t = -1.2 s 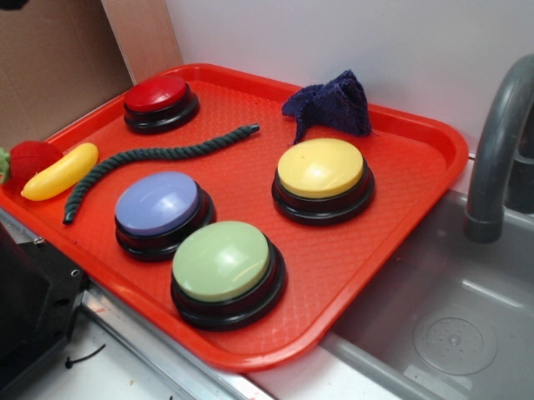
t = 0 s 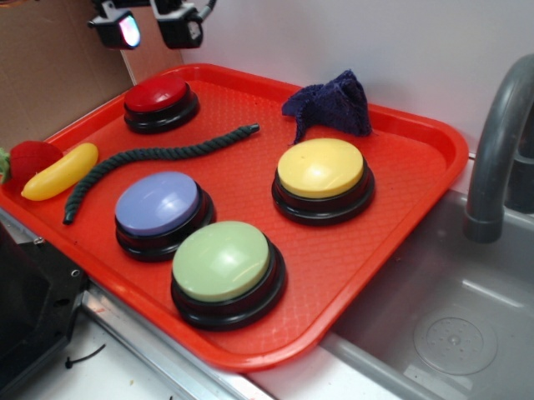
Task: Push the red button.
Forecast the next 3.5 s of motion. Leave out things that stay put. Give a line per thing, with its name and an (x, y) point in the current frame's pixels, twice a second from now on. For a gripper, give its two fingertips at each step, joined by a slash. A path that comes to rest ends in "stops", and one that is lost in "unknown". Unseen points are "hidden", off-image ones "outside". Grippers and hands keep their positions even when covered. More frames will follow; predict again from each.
robot's right gripper: (134, 46)/(186, 43) (131, 75)/(177, 78) (133, 86)/(177, 89) (131, 86)/(175, 94) (111, 64)/(160, 70) (97, 46)/(147, 49) (88, 35)/(138, 37) (90, 16)/(142, 20)

